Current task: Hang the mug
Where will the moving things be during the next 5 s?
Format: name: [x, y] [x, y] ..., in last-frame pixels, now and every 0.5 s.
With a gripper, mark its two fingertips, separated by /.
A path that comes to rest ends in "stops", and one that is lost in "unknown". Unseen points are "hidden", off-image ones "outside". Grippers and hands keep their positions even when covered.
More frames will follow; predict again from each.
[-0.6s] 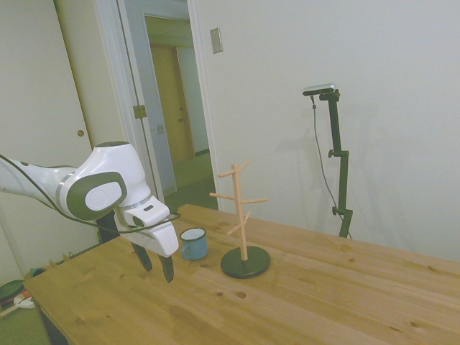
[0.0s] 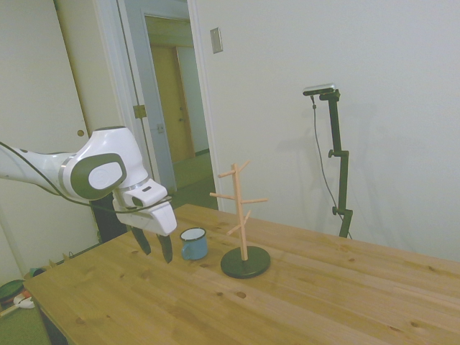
blue mug: [194, 244] [194, 244] [194, 244] [194, 244] [194, 244] [194, 244] [194, 244] [195, 244] [196, 246] [193, 247] [190, 234]
gripper: [170, 259]/[150, 251] [181, 234]/[163, 230] [185, 231]/[168, 228] [185, 224]/[169, 222] [190, 229]/[174, 227] [191, 235]/[175, 233] [193, 237]/[177, 235] [191, 237]/[181, 235] [189, 239]/[185, 238] [187, 239]/[187, 239] [184, 227]/[184, 227]

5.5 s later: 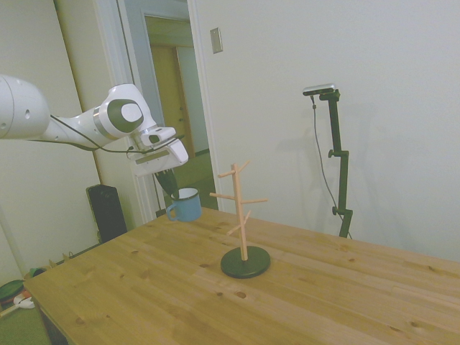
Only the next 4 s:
blue mug: [185, 205] [190, 192] [199, 186] [208, 184] [219, 185] [218, 195] [217, 206] [216, 214] [216, 216]
gripper: [176, 199]/[176, 199] [179, 184]/[179, 184] [189, 178]/[189, 178] [198, 177]/[198, 177] [207, 178]/[207, 178] [217, 179]/[217, 179] [220, 183]/[220, 183] [222, 182]/[217, 183] [206, 178]/[195, 181]

